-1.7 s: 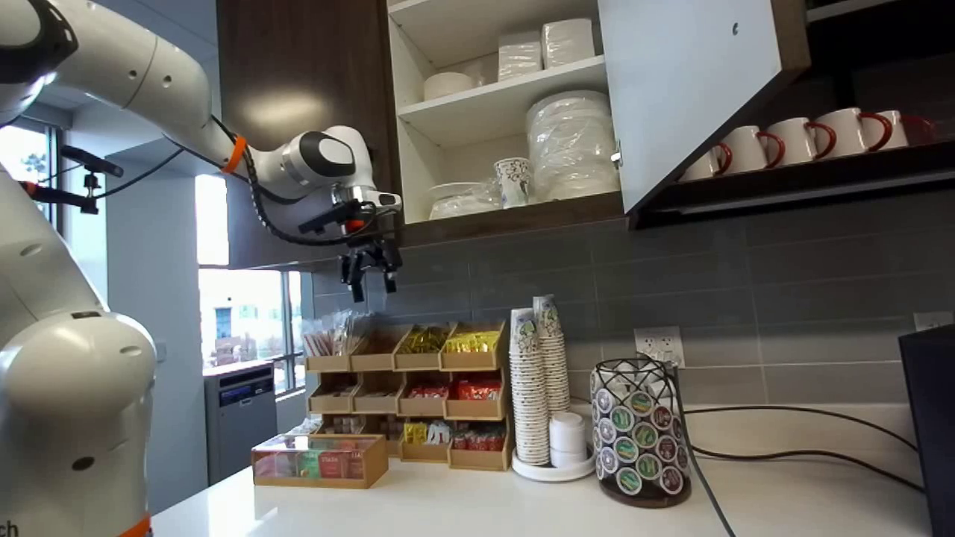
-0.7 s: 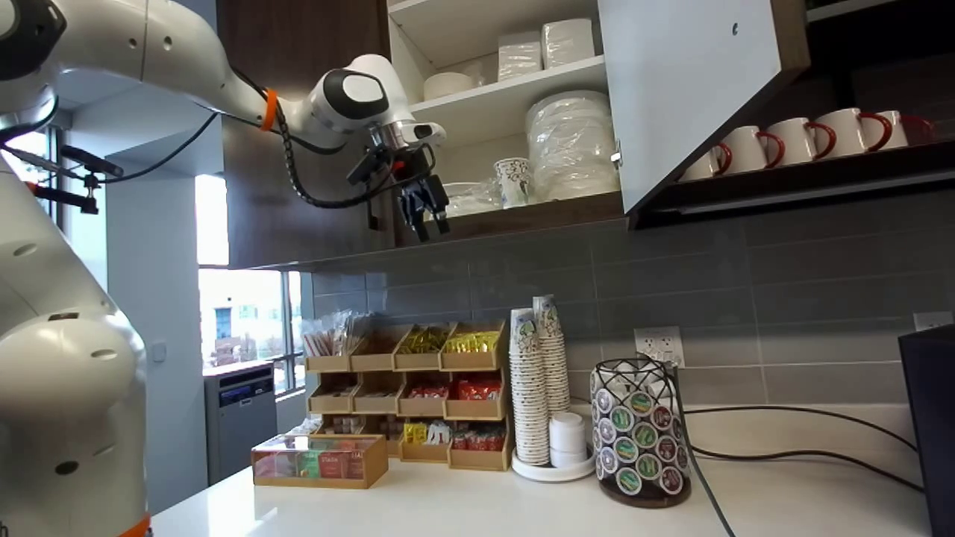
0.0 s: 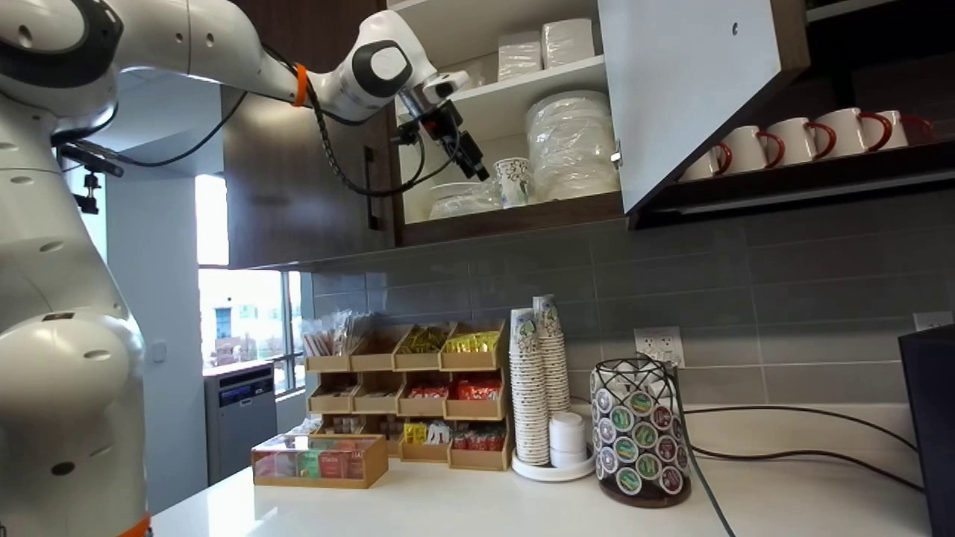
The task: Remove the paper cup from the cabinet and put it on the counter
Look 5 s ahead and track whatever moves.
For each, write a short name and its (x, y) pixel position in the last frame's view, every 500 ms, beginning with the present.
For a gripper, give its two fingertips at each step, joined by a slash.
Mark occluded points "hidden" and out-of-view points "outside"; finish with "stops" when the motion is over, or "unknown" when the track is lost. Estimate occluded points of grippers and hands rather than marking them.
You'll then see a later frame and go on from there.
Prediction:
patterned paper cup: (513, 182) (513, 182) (513, 182) (513, 180) (510, 173) (490, 151) (445, 164) (425, 198) (417, 236) (412, 286) (420, 349)
gripper: (487, 177)/(474, 176) (512, 158)/(497, 153) (522, 159)/(507, 154) (524, 169)/(517, 167) (519, 157)/(518, 157) (504, 130)/(503, 129) (460, 145)/(459, 144) (439, 179)/(438, 179) (440, 196)/(439, 195) (433, 273)/(432, 272) (444, 338)/(443, 338)

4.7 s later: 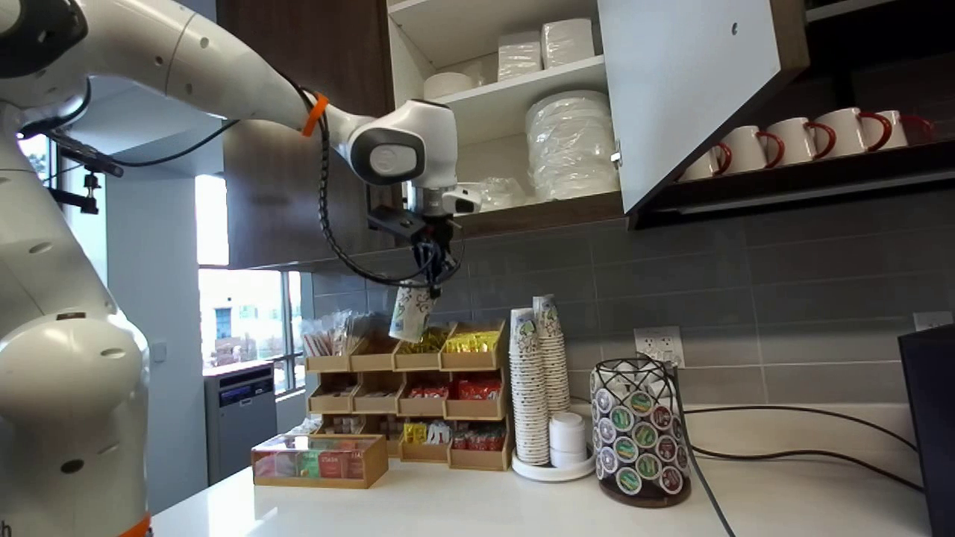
patterned paper cup: (412, 312) (424, 364) (422, 370) (434, 407) (428, 421) (430, 422) (428, 436) (431, 459) (436, 489) (439, 501) (439, 501)
gripper: (435, 298)/(434, 297) (444, 348)/(443, 347) (443, 356)/(442, 355) (453, 387)/(452, 386) (446, 400)/(444, 399) (446, 399)/(445, 399) (445, 416)/(443, 415) (446, 439)/(445, 438) (455, 468)/(454, 467) (459, 489)/(447, 482) (484, 457)/(453, 445)

